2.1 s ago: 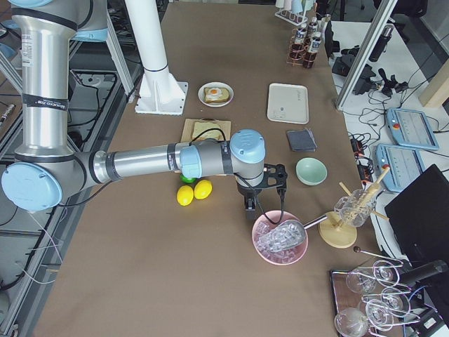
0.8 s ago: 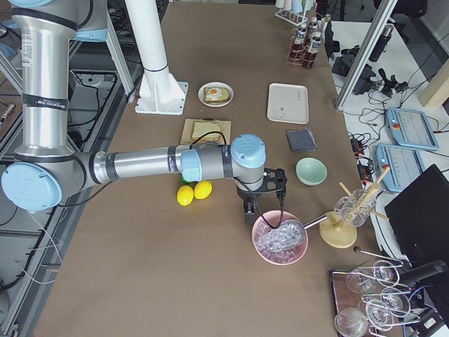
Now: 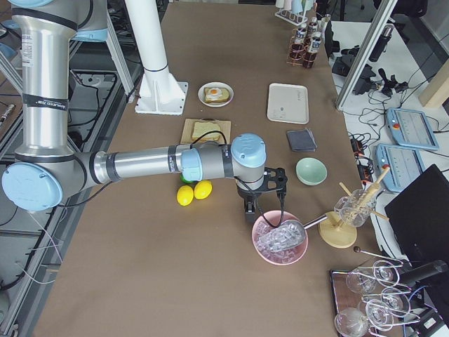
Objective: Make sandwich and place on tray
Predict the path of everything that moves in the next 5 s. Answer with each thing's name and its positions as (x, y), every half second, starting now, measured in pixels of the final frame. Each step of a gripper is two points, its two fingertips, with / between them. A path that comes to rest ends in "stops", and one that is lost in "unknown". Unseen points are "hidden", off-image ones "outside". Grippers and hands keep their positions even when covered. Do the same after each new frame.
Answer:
robot's left gripper: outside outside outside outside outside outside outside outside outside/(271, 4) (271, 15)/(271, 19) (264, 29)/(265, 32)
robot's right gripper: (250, 193)/(251, 217) (251, 192)/(251, 217) (253, 191)/(254, 215) (253, 192)/(254, 216) (253, 193)/(254, 217) (253, 194)/(254, 218) (253, 194)/(253, 218) (254, 191)/(255, 215) (263, 174)/(267, 197) (271, 145)/(275, 165) (262, 125)/(262, 144)

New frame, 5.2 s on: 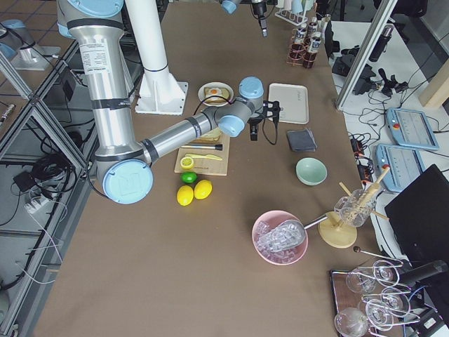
plain bread slice: (206, 131) (206, 131) (206, 131) (206, 131) (206, 131) (206, 131) (206, 131) (207, 130) (208, 126) (209, 116) (212, 107)
robot's right gripper: (255, 121)/(255, 139) (235, 113)/(234, 129) (218, 116)/(217, 131) (212, 123)/(211, 134) (209, 127)/(208, 138) (209, 129)/(208, 140) (209, 131)/(208, 141) (209, 133)/(208, 141) (209, 132)/(209, 133) (211, 122)/(211, 123) (215, 101)/(215, 102)

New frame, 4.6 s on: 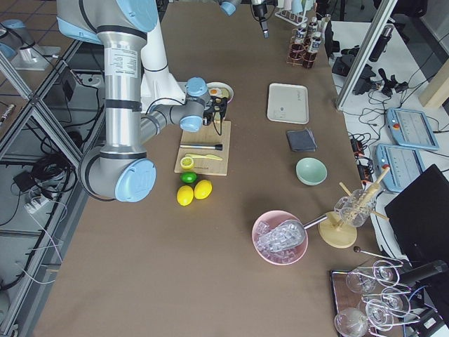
plain bread slice: (210, 114) (213, 106) (216, 98) (217, 94) (216, 94) (216, 92) stops
robot's left gripper: (264, 33)/(266, 37) (264, 33)/(266, 37) (264, 34)/(266, 38) (264, 34)/(266, 38) (264, 34)/(266, 38) (264, 36)/(265, 40) (259, 45)/(261, 49) (244, 62)/(245, 66) (232, 74)/(232, 77) (224, 79)/(225, 82) (221, 81)/(221, 84)
robot's right gripper: (211, 119)/(211, 120) (216, 99)/(215, 100) (218, 93)/(218, 94) (217, 94)/(217, 95) (216, 95)/(216, 96) (219, 88)/(218, 100) (230, 88)/(228, 104) (245, 97)/(243, 113) (251, 101)/(247, 117) (254, 101)/(250, 117) (254, 101)/(251, 117)

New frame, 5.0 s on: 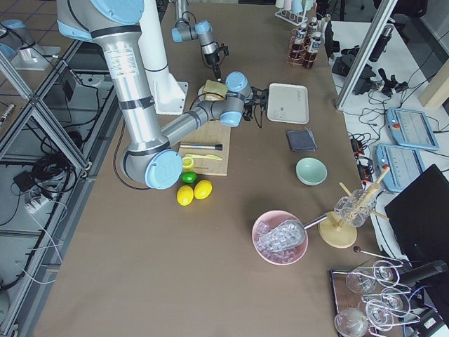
plain bread slice: (215, 90) (215, 90) (215, 90) (218, 87) (237, 81) (261, 77) (273, 85) (285, 92) (287, 96) stops
round white plate: (215, 94) (215, 94) (215, 94) (218, 92) (236, 86) (261, 82) (273, 90) (285, 98) (288, 101) stops
bread slice with fried egg: (216, 95) (216, 95) (216, 95) (219, 92) (237, 87) (262, 82) (273, 90) (285, 99) (288, 102) stops
robot's left gripper: (221, 81)/(221, 84) (219, 83)/(219, 85) (217, 85)/(217, 85) (219, 82)/(219, 82) (231, 75)/(231, 75) (254, 72)/(254, 73) (274, 79)/(274, 79) (279, 87)/(280, 87) (277, 90)/(278, 90) (277, 85)/(281, 87) (274, 77)/(279, 80)

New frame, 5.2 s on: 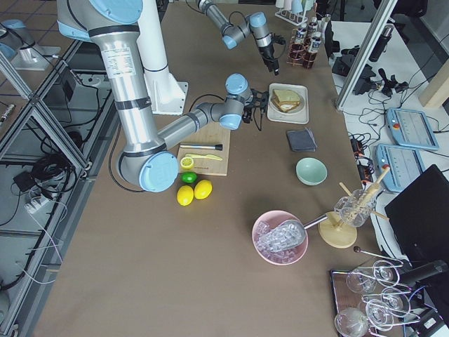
robot's left gripper: (271, 71)/(276, 74) (262, 43)/(266, 48) (264, 20)/(265, 27) outside/(264, 0) outside outside stops
robot's right gripper: (254, 103)/(250, 120) (259, 111)/(255, 129) (269, 140)/(269, 157) (268, 182)/(274, 201) (253, 211)/(258, 236) (250, 214)/(253, 240) (252, 212)/(254, 239) (252, 211)/(255, 237) (254, 208)/(257, 234) (256, 205)/(259, 231) (257, 203)/(261, 229)

